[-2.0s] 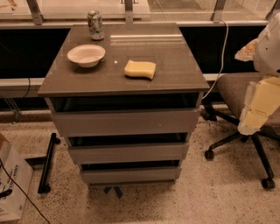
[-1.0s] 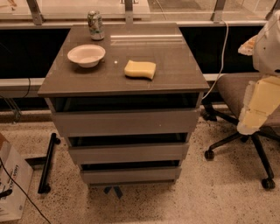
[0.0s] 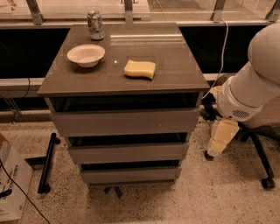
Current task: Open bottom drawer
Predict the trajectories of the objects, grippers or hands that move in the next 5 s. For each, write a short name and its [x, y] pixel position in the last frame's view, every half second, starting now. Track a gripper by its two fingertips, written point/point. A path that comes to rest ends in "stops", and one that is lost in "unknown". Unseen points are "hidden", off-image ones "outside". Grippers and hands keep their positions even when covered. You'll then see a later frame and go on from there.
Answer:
robot gripper with yellow fingers: [210, 90]/[211, 154] [202, 101]/[204, 161] [194, 112]/[197, 167] [187, 120]/[191, 172] [185, 122]/[188, 172] [178, 126]/[174, 172] [174, 127]/[168, 172] [174, 131]/[167, 177] [176, 138]/[166, 183] [172, 143]/[163, 186] [168, 148]/[161, 188]

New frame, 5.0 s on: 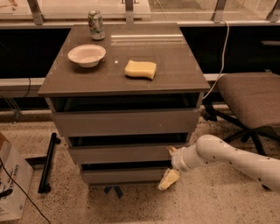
robot gripper with yellow fingers: [168, 148]/[161, 188] [168, 151]/[159, 191] [168, 154]/[158, 193] [167, 159]/[156, 197] [165, 163]/[155, 199] [165, 164]/[155, 198] [165, 163]/[155, 194] [164, 164]/[154, 193] [164, 164]/[153, 190] [163, 165]/[155, 182] [161, 167]/[155, 184]

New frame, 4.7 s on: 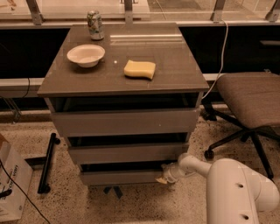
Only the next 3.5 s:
gray bottom drawer: [130, 175] [131, 177] [131, 179] [131, 181] [131, 183] [131, 187] [131, 192] [131, 198]
robot gripper with yellow fingers: [162, 165]/[156, 179] [161, 168]/[155, 186] [160, 170]/[154, 193] [160, 173]/[154, 201] [161, 181]/[155, 203] [162, 189]/[157, 205] [164, 199]/[158, 217] [167, 208]/[160, 222]

